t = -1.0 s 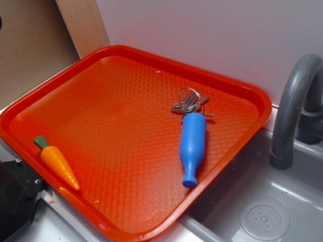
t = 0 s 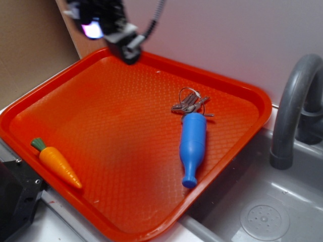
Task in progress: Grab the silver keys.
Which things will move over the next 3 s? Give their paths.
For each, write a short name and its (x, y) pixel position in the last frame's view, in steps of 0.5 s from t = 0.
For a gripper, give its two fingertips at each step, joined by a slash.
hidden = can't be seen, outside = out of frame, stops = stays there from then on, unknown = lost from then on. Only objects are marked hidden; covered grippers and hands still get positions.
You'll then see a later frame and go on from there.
silver keys on a ring: (191, 104) (191, 104) (191, 104) (191, 104) (193, 105) (198, 106) (188, 68)
black robot gripper: (131, 62)/(92, 38) (166, 78)/(162, 48) (180, 93)/(204, 61) (165, 108)/(202, 79) (178, 124)/(208, 101) (189, 116)/(203, 106) (173, 67)/(185, 58)

